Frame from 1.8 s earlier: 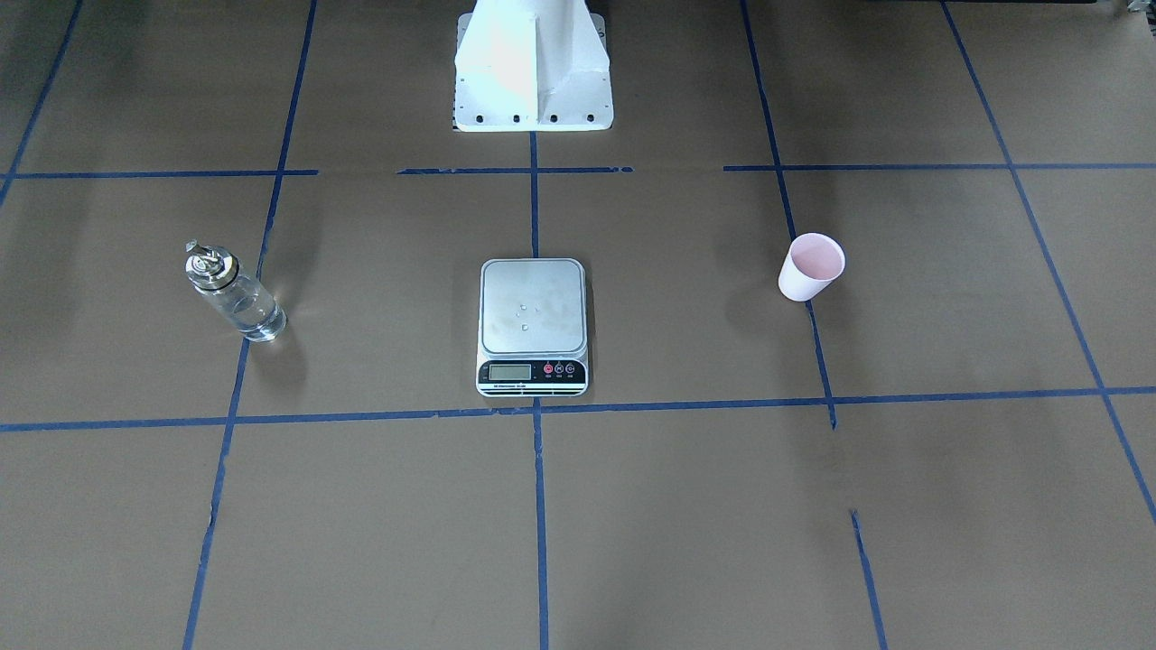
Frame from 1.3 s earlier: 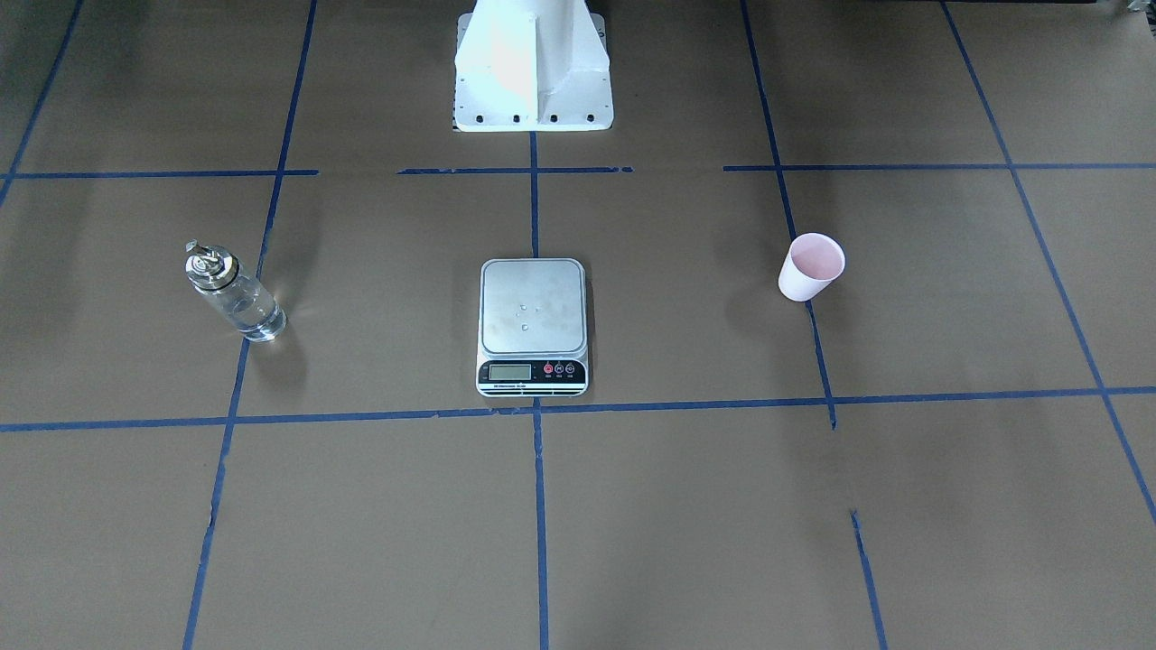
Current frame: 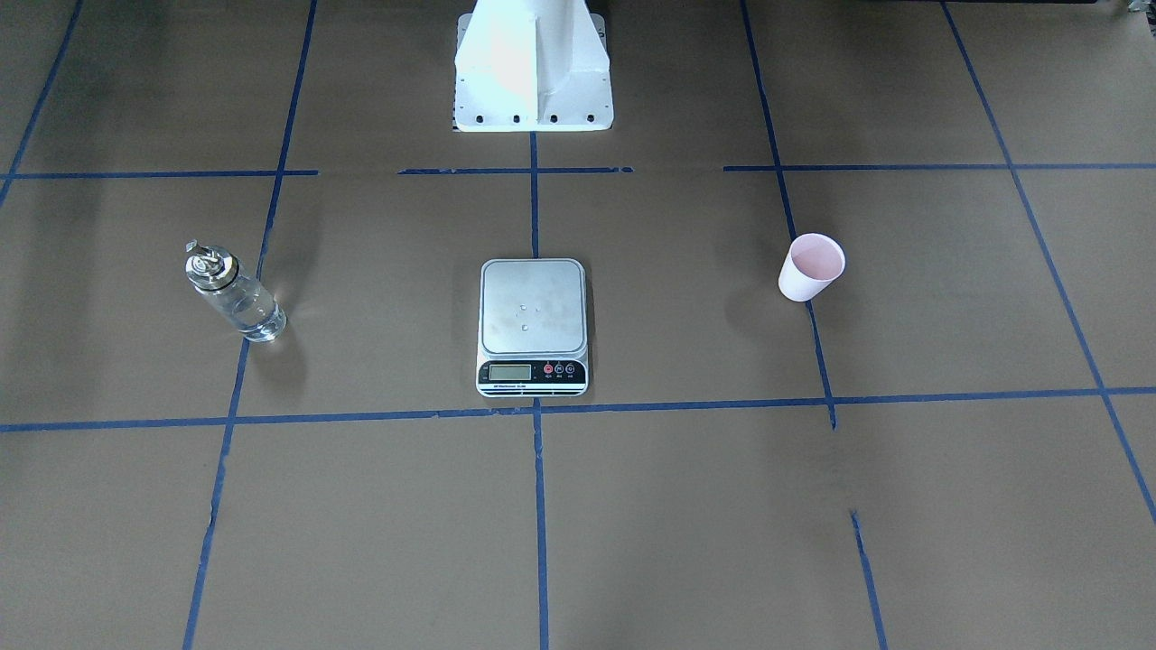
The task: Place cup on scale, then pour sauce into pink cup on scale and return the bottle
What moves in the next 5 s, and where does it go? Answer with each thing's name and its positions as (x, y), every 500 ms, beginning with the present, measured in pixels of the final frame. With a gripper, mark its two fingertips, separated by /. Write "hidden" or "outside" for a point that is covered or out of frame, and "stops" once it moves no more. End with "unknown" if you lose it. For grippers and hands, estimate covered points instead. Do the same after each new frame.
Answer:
pink cup: (811, 267) (811, 267) (811, 267) (811, 267) (811, 267) (800, 259) (784, 249) (753, 244) (659, 268) (564, 291) (545, 296)
right gripper: outside outside (944, 280)/(1018, 299) (896, 270)/(949, 283) (847, 261)/(881, 266) (825, 250)/(848, 253) (811, 240)/(826, 242) (782, 235)/(791, 237) (686, 258)/(694, 259) (589, 280)/(597, 282) (570, 287)/(577, 288)

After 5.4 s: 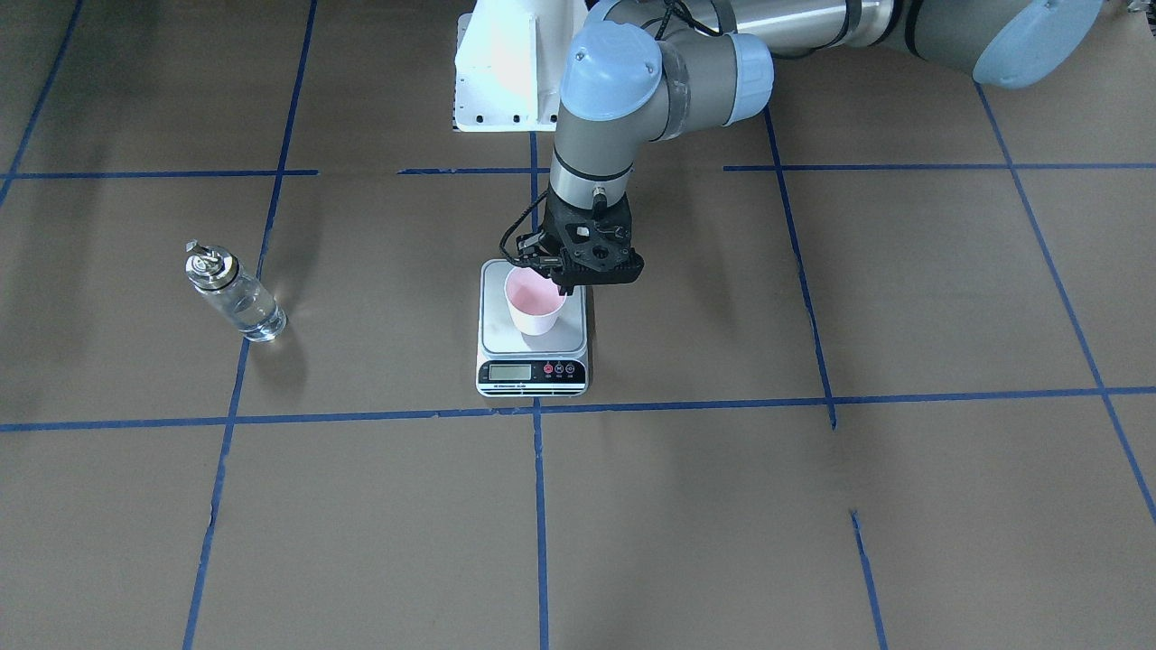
left gripper: outside outside outside outside outside outside (119, 161)/(191, 138) (146, 175)/(219, 155) (171, 188)/(245, 172) (169, 200)/(241, 183) (167, 212)/(238, 194)
right gripper: (560, 291)/(567, 292) (559, 280)/(583, 283) (559, 270)/(600, 274) (637, 266)/(700, 277) (814, 271)/(903, 294) outside outside outside outside outside outside

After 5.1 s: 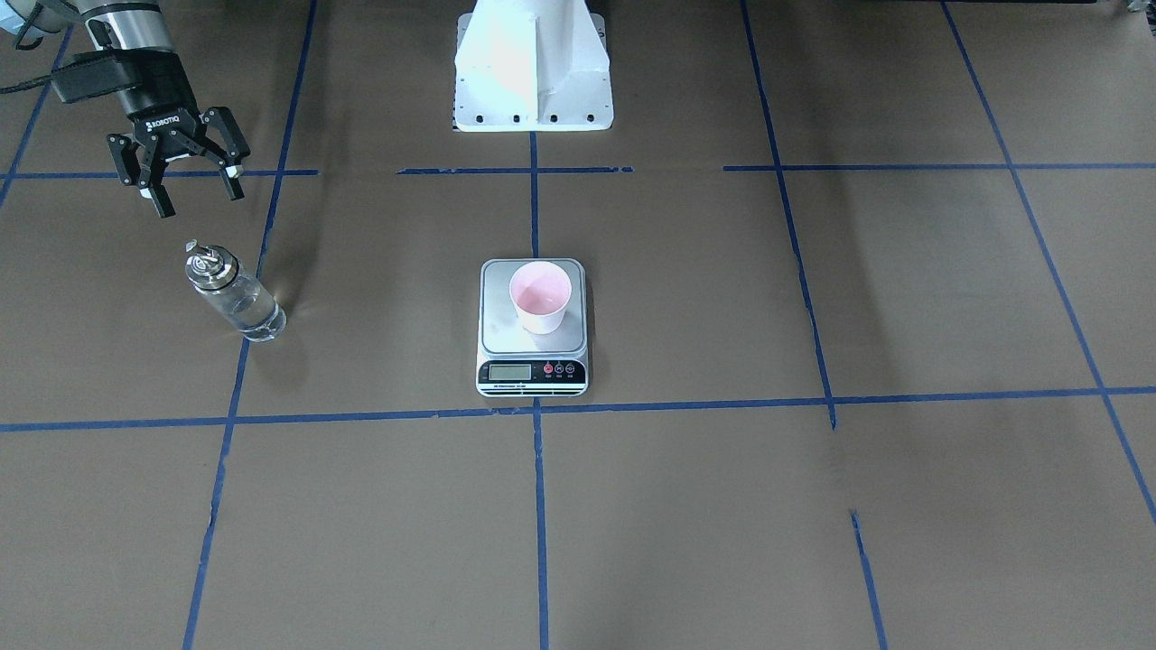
left gripper: (166, 215)/(237, 197) (182, 229)/(255, 215) (199, 243)/(273, 234) (211, 256)/(289, 249) (212, 267)/(292, 262) (201, 278)/(282, 275) (202, 291)/(283, 286) (204, 304)/(284, 298) (206, 316)/(285, 309) stops

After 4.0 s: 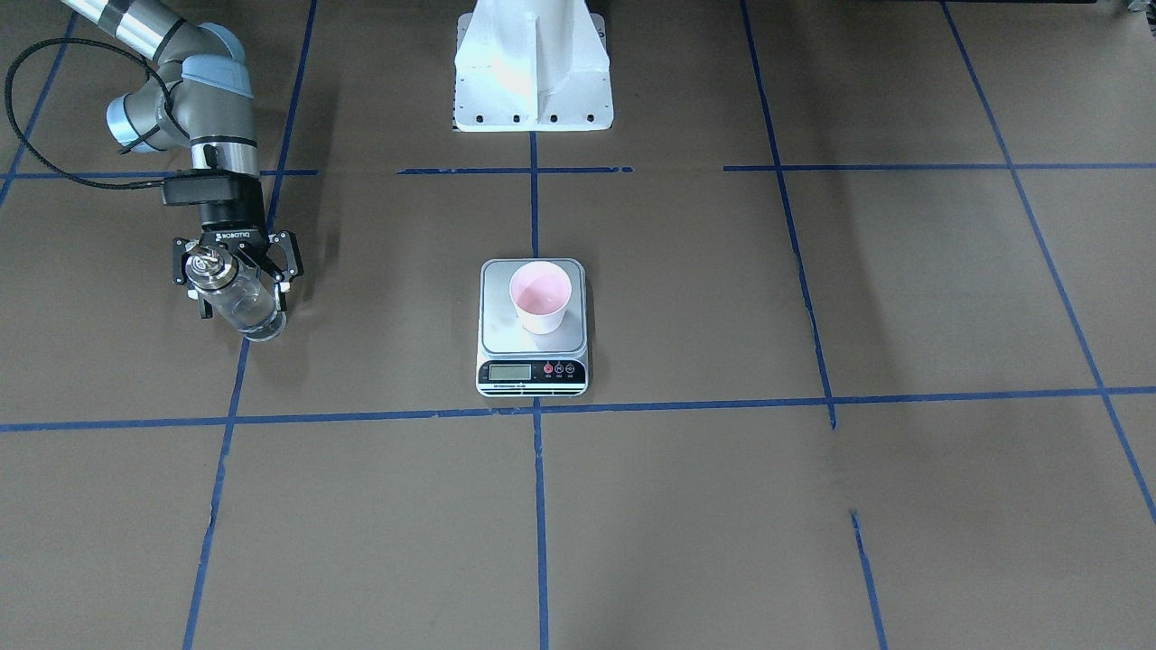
clear glass bottle with metal spout: (237, 294) (237, 294) (237, 294) (237, 294) (239, 295) (241, 296) (240, 294) (235, 288) (255, 282) (290, 276) (326, 270)
left gripper: (206, 316)/(285, 309) (205, 317)/(285, 309) (205, 318)/(284, 310) (204, 319)/(284, 310) (208, 321)/(281, 313) (212, 322)/(278, 316) (214, 321)/(274, 315) (209, 316)/(268, 308) (228, 309)/(287, 303) (261, 302)/(321, 300) (294, 294)/(355, 298)

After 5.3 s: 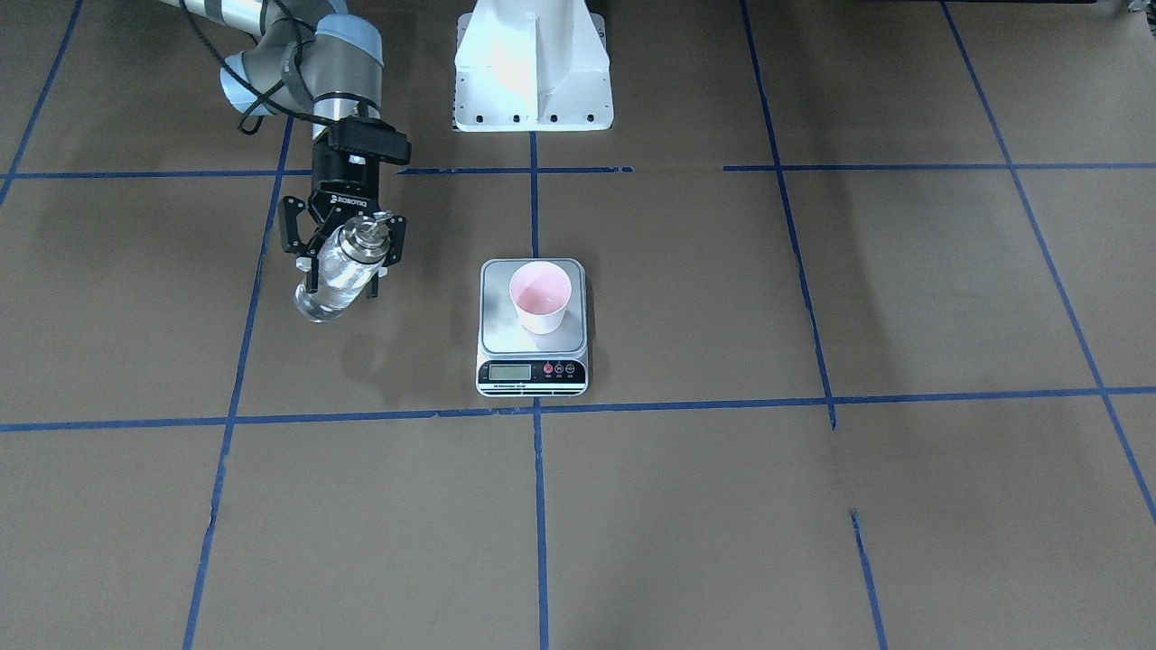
clear glass bottle with metal spout: (343, 267) (365, 266) (388, 266) (394, 268) (394, 271) stops
left gripper: (311, 291)/(372, 296) (336, 285)/(391, 296) (362, 280)/(410, 296) (370, 279)/(412, 300) (373, 279)/(407, 304) (375, 280)/(404, 308) (376, 282)/(401, 310) (378, 283)/(399, 313) stops

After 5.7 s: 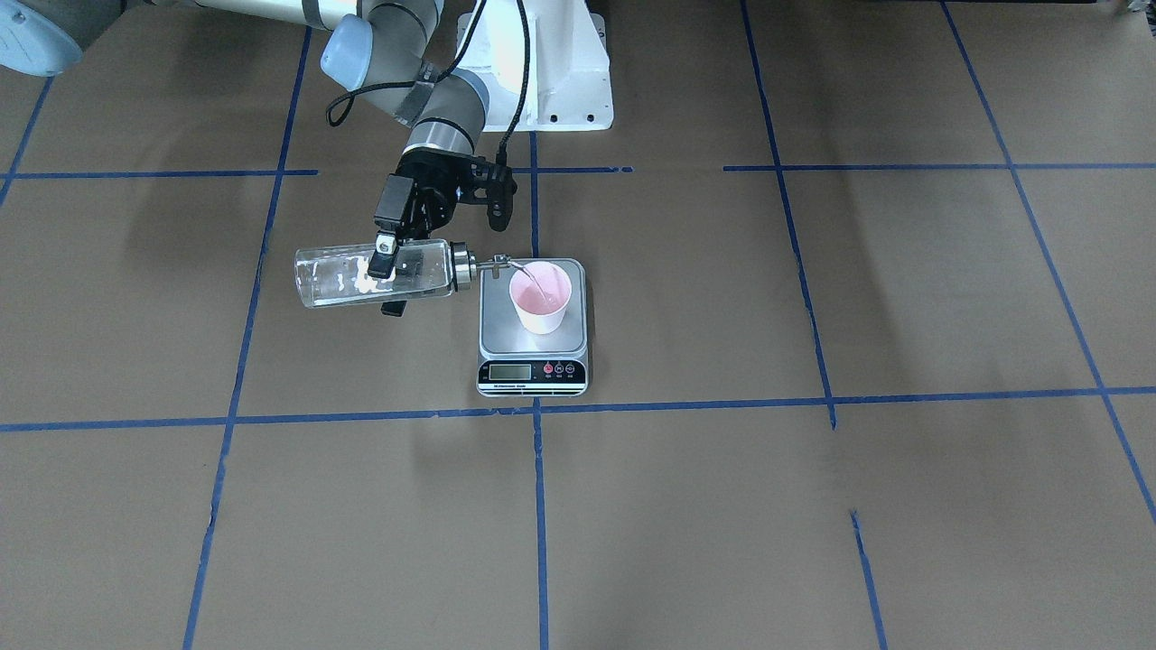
clear glass bottle with metal spout: (387, 273) (387, 273) (387, 273) (386, 273) (385, 273) (388, 270) (397, 263) (412, 255) (426, 247) (423, 240) (421, 233)
left gripper: (378, 276)/(392, 312) (378, 276)/(392, 312) (378, 275)/(392, 312) (377, 274)/(392, 312) (376, 273)/(391, 312) (378, 271)/(396, 309) (382, 266)/(410, 300) (392, 261)/(431, 290) (402, 259)/(450, 278) (399, 262)/(452, 269) (396, 265)/(453, 260)

